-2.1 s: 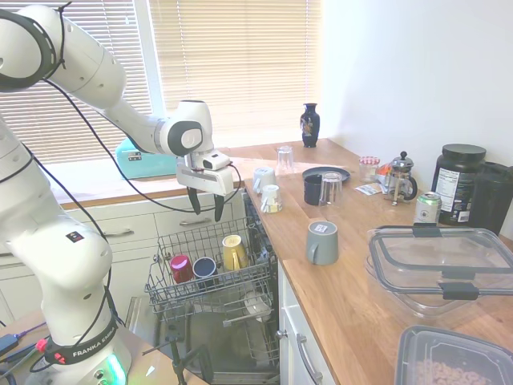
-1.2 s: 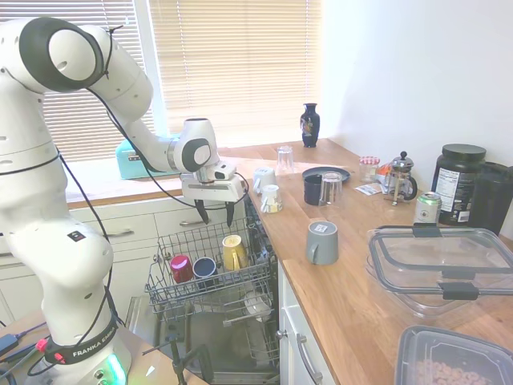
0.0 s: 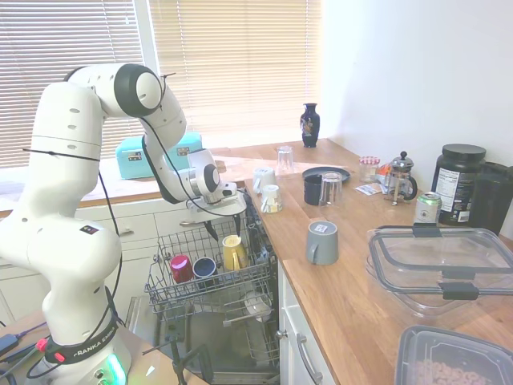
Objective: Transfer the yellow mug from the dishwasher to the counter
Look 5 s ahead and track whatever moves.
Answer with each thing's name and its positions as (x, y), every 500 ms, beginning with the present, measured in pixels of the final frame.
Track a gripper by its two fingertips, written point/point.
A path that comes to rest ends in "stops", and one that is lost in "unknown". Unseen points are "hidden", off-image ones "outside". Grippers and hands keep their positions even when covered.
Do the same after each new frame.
gripper: (238, 234)/(218, 238) (235, 245)/(215, 250) (237, 250)/(218, 256) (240, 253)/(222, 259) (244, 256)/(226, 262) (245, 260)/(227, 265) (242, 260)/(224, 264) (241, 263)/(223, 264) (240, 262)/(221, 264) (239, 262)/(228, 263) (233, 261)/(230, 262)

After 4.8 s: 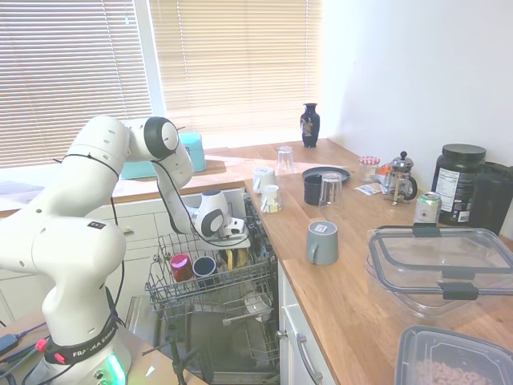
yellow mug: (235, 253) (235, 251) (234, 245) (231, 233) (231, 225) (230, 213) (230, 201) (237, 187) (246, 182) (256, 186) (268, 188)
gripper: (235, 262)/(229, 262) (233, 261)/(230, 261) (232, 253)/(230, 254) (228, 242)/(225, 243) (229, 234)/(226, 235) (228, 224)/(225, 224) (225, 210)/(223, 211) (232, 194)/(229, 195) (241, 190)/(239, 191) (252, 195)/(249, 195) (265, 196)/(262, 196)

